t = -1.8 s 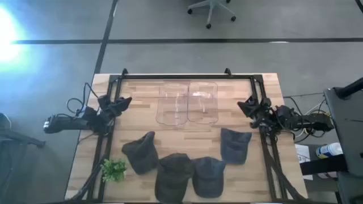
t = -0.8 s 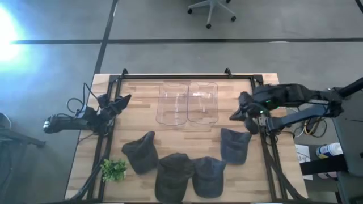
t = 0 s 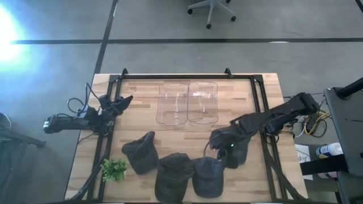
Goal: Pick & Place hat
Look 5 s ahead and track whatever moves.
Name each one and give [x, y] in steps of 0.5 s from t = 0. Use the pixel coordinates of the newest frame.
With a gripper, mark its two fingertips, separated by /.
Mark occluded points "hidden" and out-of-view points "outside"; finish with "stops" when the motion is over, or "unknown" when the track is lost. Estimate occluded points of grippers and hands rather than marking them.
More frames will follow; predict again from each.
navy baseball cap: [208, 177] [208, 177] [208, 177] [208, 177] [208, 177] [208, 177] [208, 177] [209, 176] [208, 166] [208, 146] [200, 113]
robot's right gripper: [218, 160]/[218, 159] [214, 164]/[213, 158] [209, 160]/[209, 154] [211, 163]/[211, 157] [208, 164]/[207, 158] [210, 165]/[210, 160] [211, 163]/[211, 163] [210, 162]/[210, 162] [214, 156]/[214, 156] [218, 138]/[218, 138] [213, 105]/[213, 105]

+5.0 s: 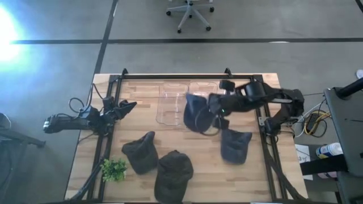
navy baseball cap: [200, 113] [200, 94] [201, 99] stops
robot's right gripper: [213, 105]/[213, 105] [210, 86]/[210, 86] [208, 90]/[208, 90] [209, 89]/[209, 89] [206, 89]/[207, 88] [206, 86]/[207, 80] [220, 92]/[222, 85] [235, 122]/[236, 116] [238, 134]/[239, 129] [239, 139]/[240, 134] [236, 141]/[237, 137]

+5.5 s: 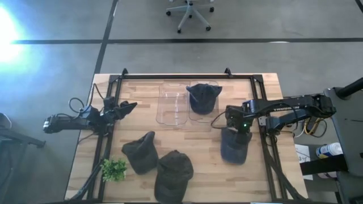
blue baseball cap: [235, 146] [235, 146] [234, 146] [233, 145] [235, 142] [238, 131] [227, 107] [212, 97] [206, 100] [205, 102] [204, 104]
robot's right gripper: [236, 143]/[237, 140] [237, 147]/[237, 142] [235, 148]/[236, 143] [233, 147]/[233, 146] [233, 145]/[233, 145] [240, 135]/[240, 135] [233, 111]/[233, 111] [213, 102]/[213, 102] [208, 103]/[208, 103] [205, 108]/[205, 108] [205, 111]/[205, 111]

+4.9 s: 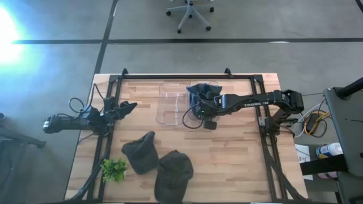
robot's left gripper: [136, 104]/[132, 106] [136, 104]/[132, 106] [136, 105]/[132, 107] [132, 101]/[128, 104] [133, 98]/[130, 102] [140, 101]/[138, 105] [138, 98]/[136, 103] [145, 105]/[143, 110] [149, 119]/[149, 124] [157, 133]/[157, 139] [166, 141]/[165, 148]
robot's right gripper: [205, 111]/[205, 111] [201, 110]/[201, 106] [204, 106]/[205, 98] [224, 110]/[225, 103] [234, 115]/[234, 115] [241, 110]/[241, 110] [246, 113]/[246, 113] [240, 116]/[240, 116] stops

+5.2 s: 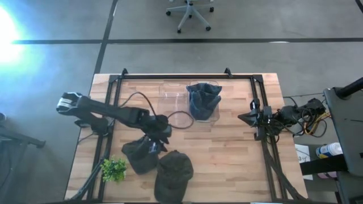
black baseball cap: [173, 177] [173, 177] [173, 177] [172, 177] [177, 167] [178, 150] [176, 130] [175, 111] [173, 97] stops
robot's left gripper: [171, 145]/[169, 152] [180, 152]/[178, 159] [179, 156]/[177, 163] [179, 158]/[179, 158] [183, 158]/[183, 158] [179, 145]/[179, 145] [175, 127]/[175, 127] [169, 93]/[169, 93] [172, 89]/[172, 89] [174, 96]/[174, 96] [173, 88]/[173, 88]

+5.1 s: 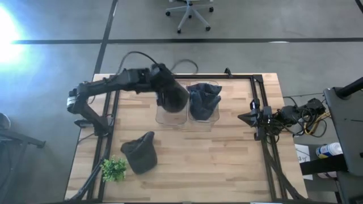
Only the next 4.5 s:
robot's left gripper: [171, 83]/[171, 83] [167, 85]/[167, 85] [168, 83]/[168, 83] [167, 90]/[167, 90] [166, 88]/[166, 88] [168, 92]/[168, 92] [170, 86]/[170, 86] [171, 75]/[171, 75] [173, 72]/[173, 75] [168, 67]/[169, 73]

